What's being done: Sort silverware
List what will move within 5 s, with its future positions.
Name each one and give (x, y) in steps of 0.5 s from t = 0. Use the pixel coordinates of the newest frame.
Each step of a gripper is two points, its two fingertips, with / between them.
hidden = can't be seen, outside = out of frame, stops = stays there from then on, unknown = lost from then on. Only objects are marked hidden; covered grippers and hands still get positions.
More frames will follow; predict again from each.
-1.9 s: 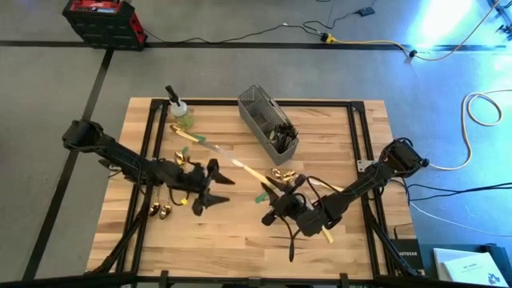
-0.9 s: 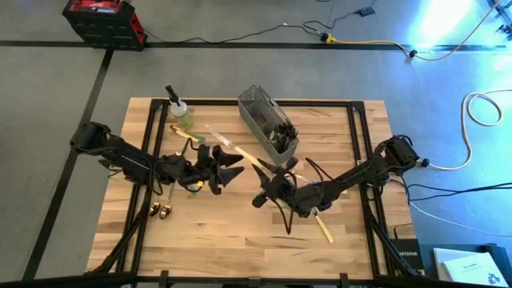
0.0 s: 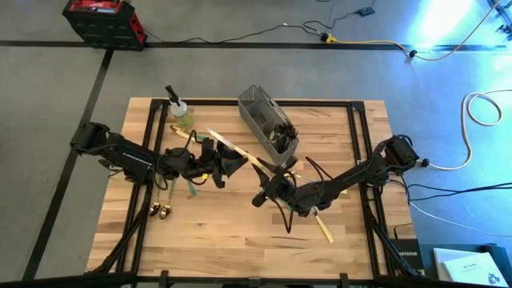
cream-handled knife: (237, 149) (236, 149) (236, 146) (245, 139) (254, 132) (260, 130) (264, 132) (269, 136) stops
robot's left gripper: (248, 154)/(248, 159) (247, 155)/(247, 156) (249, 152)/(249, 153) (251, 135)/(251, 136) (265, 130)/(265, 131) (267, 128)/(267, 129) (268, 128)/(268, 131) (267, 126)/(269, 132) (241, 104)/(244, 111) (212, 153)/(210, 161) (212, 176)/(209, 183)
robot's right gripper: (254, 162)/(256, 159) (253, 163)/(256, 160) (256, 173)/(273, 157) (276, 189)/(285, 180) (276, 189)/(285, 181) (276, 189)/(285, 181) (276, 189)/(285, 181) (276, 189)/(285, 181) (276, 189)/(285, 181) (274, 182)/(283, 175) (255, 213)/(259, 202)

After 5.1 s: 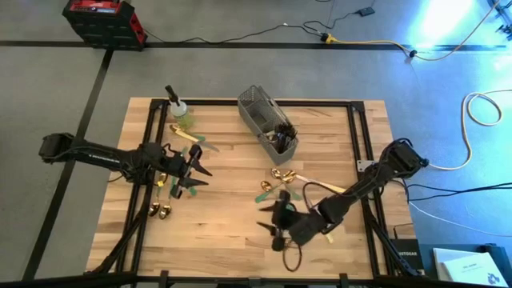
cream-handled knife: (318, 218) (318, 218) (318, 218) (318, 218) (318, 218) (316, 219) (311, 221) (302, 224) (284, 225) (252, 221) (226, 212)
robot's left gripper: (212, 176)/(209, 183) (213, 174)/(210, 182) (213, 174)/(211, 181) (213, 174)/(211, 181) (214, 174)/(211, 181) (214, 174)/(211, 181) (214, 174)/(211, 182) (214, 175)/(211, 182) (214, 175)/(211, 182) (215, 180)/(212, 187) (217, 195)/(213, 202)
robot's right gripper: (257, 222)/(259, 211) (307, 238)/(311, 234) (320, 230)/(324, 227) (324, 231)/(328, 227) (320, 233)/(331, 226) (322, 238)/(331, 231) (324, 237)/(326, 236) (319, 243)/(321, 241) (297, 238)/(298, 236) (258, 230)/(259, 227) (233, 221)/(233, 218)

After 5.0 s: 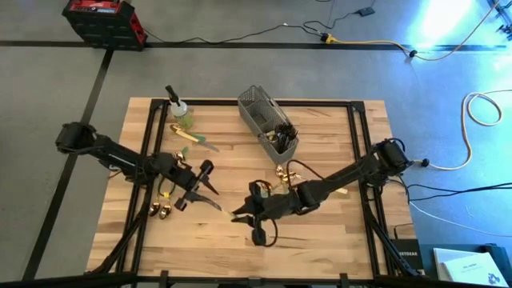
cream-handled knife: (224, 211) (223, 211) (223, 211) (223, 211) (222, 210) (218, 191) (223, 168) (237, 146) (251, 125) (257, 125) (262, 129)
robot's left gripper: (218, 196)/(214, 202) (229, 214)/(223, 220) (230, 214)/(224, 220) (228, 215)/(227, 216) (227, 216)/(226, 217) (232, 201)/(231, 202) (239, 171)/(238, 172) (248, 144)/(248, 145) (267, 129)/(267, 130) (271, 129)/(270, 130) (273, 129)/(272, 132)
robot's right gripper: (232, 220)/(232, 217) (232, 218)/(232, 215) (232, 218)/(232, 215) (232, 218)/(231, 215) (232, 220)/(231, 214) (241, 217)/(243, 200) (275, 188)/(284, 176) (283, 187)/(293, 176) (282, 195)/(292, 184) stops

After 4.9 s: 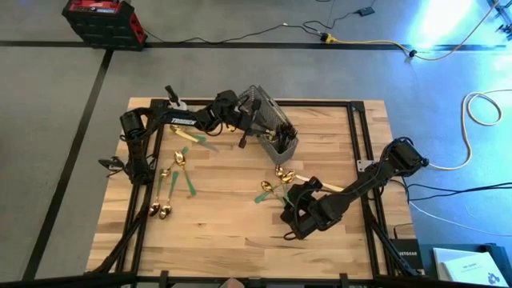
cream-handled knife: (320, 183) (320, 183) (320, 183) (320, 183) (320, 183) (320, 183) (320, 183) (315, 184) (306, 190) (281, 183) (271, 179)
gold spoon with green handle: (274, 187) (274, 187) (274, 187) (274, 187) (274, 187) (274, 187) (274, 187) (263, 195) stops
gold spoon with green handle: (284, 186) (284, 186) (284, 186) (284, 186) (285, 186) (285, 186) (285, 186) (273, 190) stops
robot's left gripper: (272, 132)/(271, 133) (274, 125)/(272, 132) (262, 104)/(260, 116) (228, 121)/(224, 132) (237, 150)/(234, 159) (240, 165)/(237, 173) (240, 165)/(237, 174) (240, 165)/(237, 174) (243, 172)/(239, 180) (250, 186)/(245, 195) (261, 176)/(256, 188)
robot's right gripper: (284, 197)/(294, 186) (292, 192)/(301, 182) (322, 179)/(331, 170) (330, 190)/(337, 179) (330, 187)/(334, 175) (328, 190)/(331, 181) (329, 187)/(329, 186) (323, 190)/(323, 189) (308, 197)/(309, 196) (276, 186)/(276, 185) (266, 177)/(266, 176)

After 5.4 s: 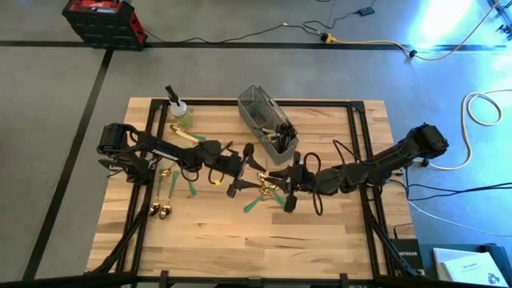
cream-handled knife: (263, 175) (262, 172) (260, 169) (258, 165) (249, 137) (252, 118) (260, 120) (268, 126) (270, 131) stops
robot's left gripper: (267, 173)/(262, 186) (273, 172)/(268, 184) (271, 176)/(270, 179) (271, 173)/(270, 176) (269, 149)/(268, 152) (266, 117)/(266, 120) (275, 116)/(276, 118) (276, 120)/(277, 123) (275, 118)/(277, 126) (257, 89)/(258, 97) (205, 132)/(198, 143)
robot's right gripper: (265, 177)/(265, 176) (264, 172)/(265, 171) (264, 173)/(265, 172) (264, 176)/(265, 169) (268, 180)/(273, 165) (271, 186)/(276, 170) (271, 187)/(276, 172) (271, 188)/(276, 173) (271, 188)/(276, 173) (271, 192)/(275, 176) (269, 203)/(272, 188)

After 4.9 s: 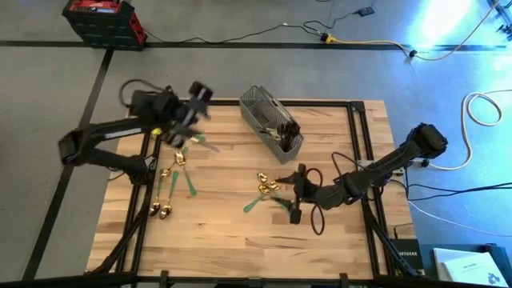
robot's left gripper: (210, 121)/(204, 132) (216, 141)/(216, 150) (216, 142)/(218, 150) (205, 135)/(209, 142) (205, 136)/(205, 143) (199, 142)/(194, 148) (193, 136)/(188, 142) stops
robot's right gripper: (271, 197)/(274, 183) (266, 210)/(269, 196) (253, 201)/(256, 188) (251, 201)/(254, 187) (256, 215)/(257, 201) (259, 226)/(260, 212) (260, 227)/(263, 213) stops

